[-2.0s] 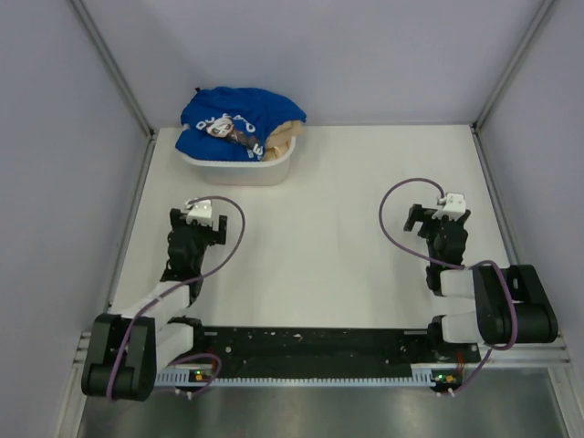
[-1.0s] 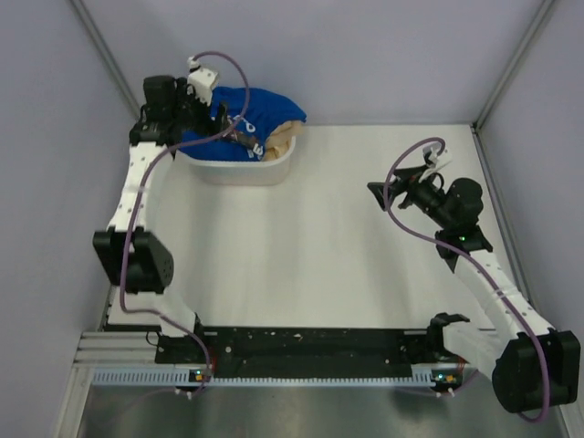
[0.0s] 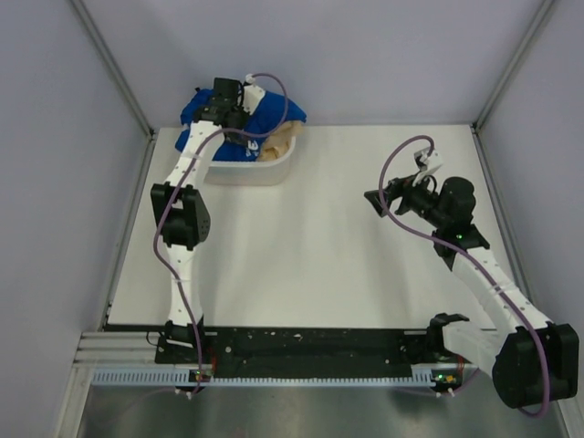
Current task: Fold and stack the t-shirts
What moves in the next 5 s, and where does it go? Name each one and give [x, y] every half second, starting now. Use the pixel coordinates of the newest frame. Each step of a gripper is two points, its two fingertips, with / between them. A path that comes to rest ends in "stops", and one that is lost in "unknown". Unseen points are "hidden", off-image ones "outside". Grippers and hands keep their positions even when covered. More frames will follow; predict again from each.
blue printed t-shirt: [235, 123] [208, 111] [241, 228] [263, 235] stops
robot's left gripper: [232, 130]/[232, 130] [188, 61]/[188, 61] [208, 126]/[208, 126] [276, 158]/[286, 180] [197, 194]/[221, 217] [198, 231]/[217, 250] [244, 267]/[251, 294] [250, 282]/[250, 282] [237, 263]/[237, 263] [238, 263]/[238, 263] [236, 257]/[236, 257]
robot's right gripper: [366, 192]/[388, 182] [361, 187]/[382, 175] [343, 196]/[362, 179] [346, 207]/[370, 195] [283, 284]/[289, 258] [277, 272]/[278, 271] [307, 234]/[308, 232] [309, 248]/[320, 231] [272, 274]/[278, 249] [255, 268]/[268, 248] [258, 253]/[258, 253]

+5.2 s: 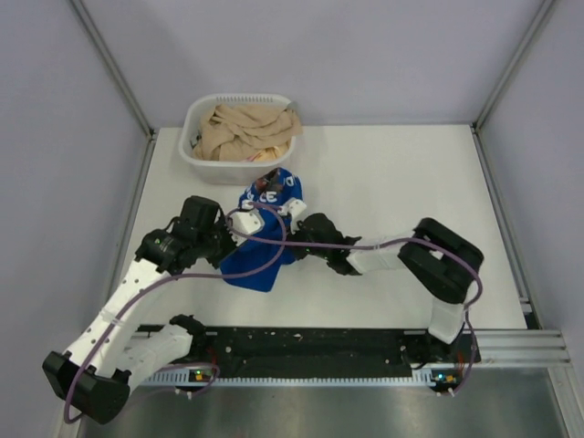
blue printed t-shirt: [264, 232] [309, 197] [341, 188] [326, 222] [333, 191] [338, 177] [327, 220] [318, 258] [318, 258] [318, 258] [325, 254]
tan t-shirt: [246, 131] [246, 131] [246, 131] [246, 131] [246, 131] [246, 131] [246, 131] [246, 131] [246, 131] [246, 130] [234, 128]
robot's left gripper: [230, 249]/[230, 249] [212, 180]/[212, 180] [165, 139]/[165, 139] [181, 165]/[181, 165] [208, 166]/[208, 166] [216, 148]/[216, 148] [216, 256]/[216, 256] [212, 278]/[213, 295] [220, 216]/[231, 229] [225, 159]/[239, 181] [236, 158]/[237, 161]
robot's right gripper: [284, 241]/[285, 241] [379, 161]/[379, 161] [496, 96]/[498, 96] [475, 124]/[476, 123] [420, 127]/[420, 126] [453, 117]/[454, 116] [349, 292]/[349, 291] [340, 300]/[344, 275] [391, 204]/[415, 205] [394, 201]/[405, 201] [411, 200]/[412, 200]

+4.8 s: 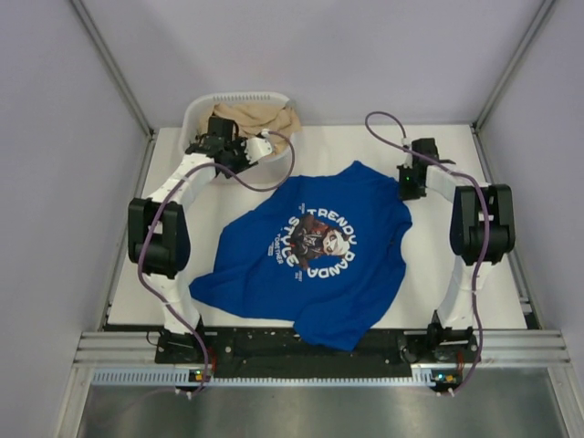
blue printed t-shirt: [318, 258] [339, 248] [351, 243] [351, 243] [351, 243] [352, 240] [354, 236] [361, 201] [366, 178] [343, 233] [336, 252]
white laundry basket: [238, 137] [215, 137] [211, 140] stops
tan t-shirt: [245, 129] [219, 127] [215, 130] stops
robot's left gripper: [234, 161]/[238, 169] [229, 159]/[230, 162] [223, 162]/[224, 166] [215, 149]/[228, 171] [228, 234]/[230, 255] [229, 256]/[230, 274] [228, 254]/[228, 254] [215, 170]/[215, 170] [158, 146]/[158, 146] [203, 156]/[203, 156] [236, 186]/[236, 186]
robot's right gripper: [401, 200]/[402, 200] [433, 197]/[434, 198] [440, 187]/[441, 187] [418, 175]/[447, 171] [364, 299]/[359, 271] [364, 342]/[352, 322] [353, 307]/[353, 306] [404, 173]/[404, 172] [544, 119]/[546, 118] [481, 96]/[482, 96] [415, 168]/[415, 167]

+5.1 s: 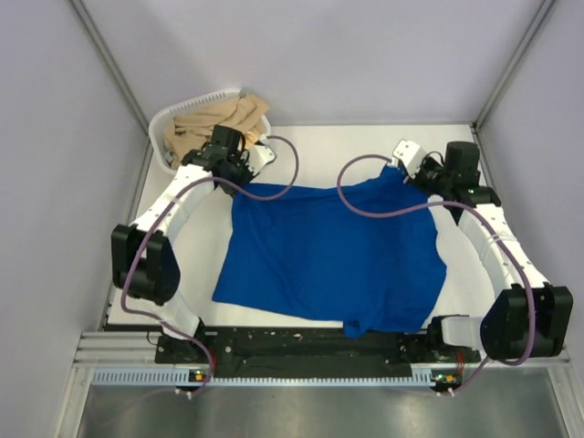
blue printed t-shirt: [335, 255] [332, 263] [331, 265] [331, 266] [331, 266] [341, 257] [352, 247] stops
robot's left gripper: [238, 188]/[238, 188] [236, 196]/[236, 196] [230, 211]/[235, 223] [237, 202]/[241, 210] [231, 197]/[241, 207] [241, 210]/[241, 210] [236, 199]/[238, 201] [236, 207]/[244, 219] [242, 220]/[242, 220] stops
robot's right gripper: [414, 174]/[414, 173] [416, 214]/[417, 213] [432, 266]/[426, 244] [403, 177]/[421, 166] [419, 200]/[439, 209] [426, 200]/[427, 200] [428, 167]/[443, 172] [394, 178]/[411, 178] [400, 197]/[402, 197] [405, 199]/[407, 199] [395, 200]/[405, 199]

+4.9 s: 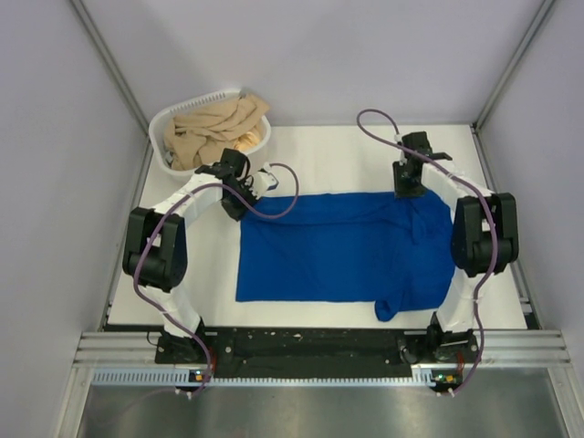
robot's right gripper: [399, 198]/[407, 197] [396, 203]/[397, 203] [403, 206]/[404, 206] [400, 231]/[405, 231] [395, 240]/[406, 241] [411, 239]/[411, 239] [414, 250]/[418, 252] [425, 247]/[432, 252] [429, 246]/[437, 252] [431, 251]/[431, 251] [428, 249]/[431, 251]

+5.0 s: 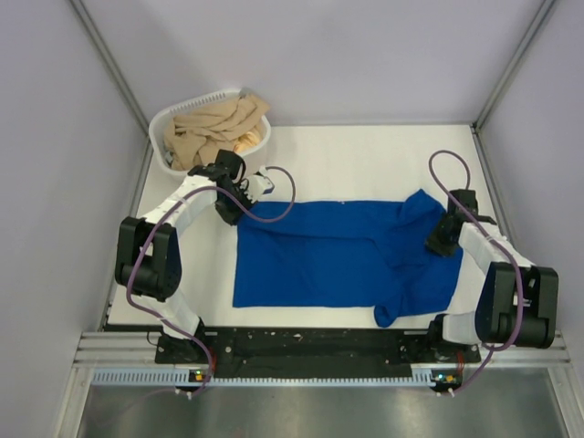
blue printed t-shirt: [349, 255] [349, 255] [349, 251] [349, 254] [350, 256] [350, 257] [350, 257] [347, 253] [343, 248] stops
robot's left gripper: [237, 223]/[237, 223] [237, 223]/[237, 223] [237, 199]/[237, 199] [231, 221]/[231, 221] [229, 233]/[235, 246] [240, 202]/[247, 212] [243, 207]/[252, 216] [246, 211]/[246, 211] [241, 207]/[241, 207] stops
robot's right gripper: [427, 249]/[431, 251] [426, 253]/[427, 254] [450, 197]/[450, 198] [448, 225]/[448, 226] [437, 243]/[450, 252] [428, 192]/[443, 197] [420, 197]/[432, 201] [429, 198]/[429, 198] [437, 195]/[438, 195] [434, 200]/[443, 204] [427, 207]/[432, 210]

